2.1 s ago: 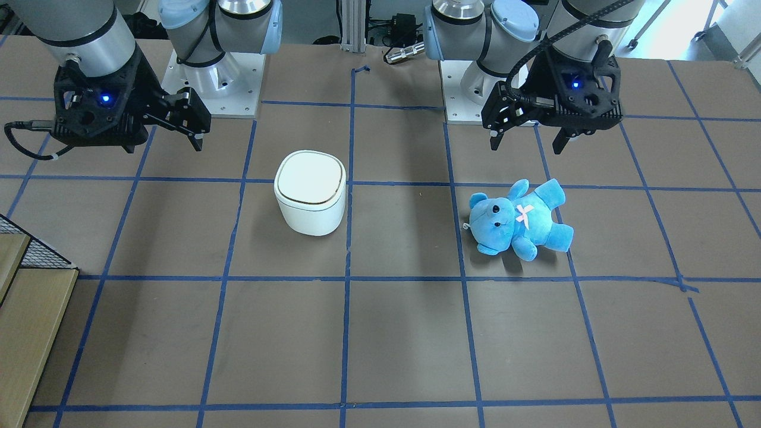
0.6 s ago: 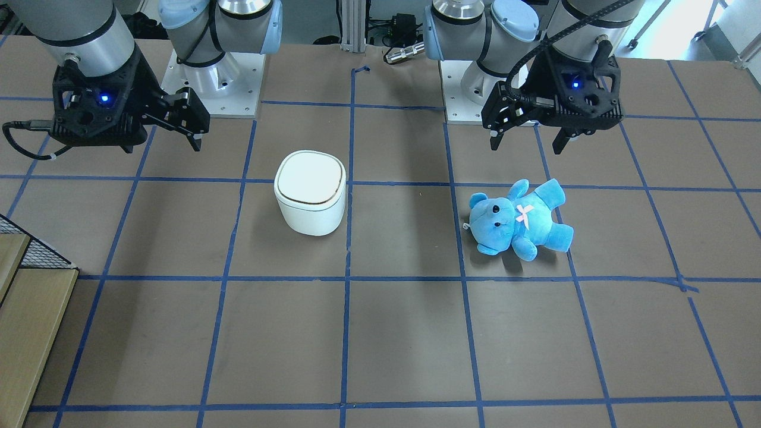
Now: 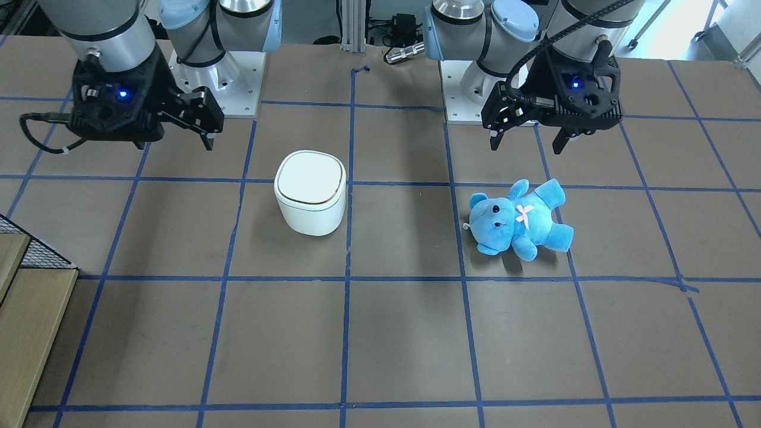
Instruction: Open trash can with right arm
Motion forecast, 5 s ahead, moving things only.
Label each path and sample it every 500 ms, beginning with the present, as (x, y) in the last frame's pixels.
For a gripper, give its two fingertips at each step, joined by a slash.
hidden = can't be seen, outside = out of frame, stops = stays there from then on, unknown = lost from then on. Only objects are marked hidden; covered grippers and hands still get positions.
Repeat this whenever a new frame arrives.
robot's right gripper: (206, 146)/(143, 144) (272, 160)/(219, 156) (287, 150)/(282, 149) (294, 163)/(293, 163) (295, 180)/(294, 180) (294, 177)/(294, 177) (294, 174)/(294, 174) (294, 171)/(294, 171) (294, 172)/(294, 172) (294, 173)/(293, 173) (291, 161)/(291, 161)

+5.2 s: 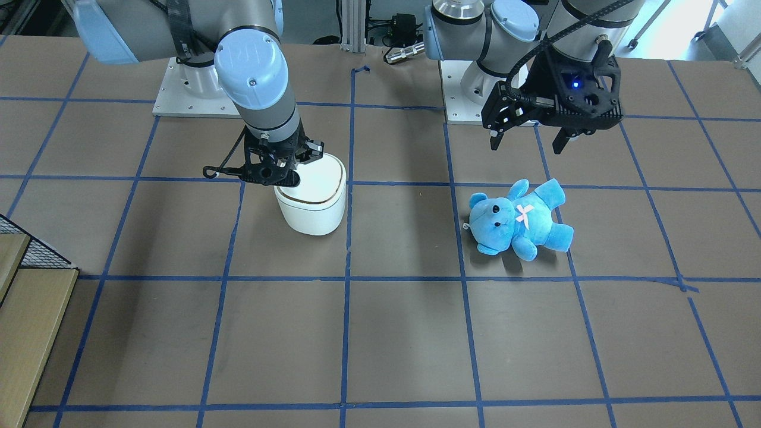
white trash can lid: (309, 176) (321, 166) stops
robot's right gripper: (290, 154)/(289, 154) (280, 143)/(273, 141) (259, 150)/(208, 142) (221, 162)/(159, 160) (186, 175)/(122, 174) (166, 164)/(98, 162) (169, 156)/(102, 153) (163, 147)/(96, 143) (158, 142)/(92, 138) (188, 141)/(126, 143) (204, 140)/(143, 143)

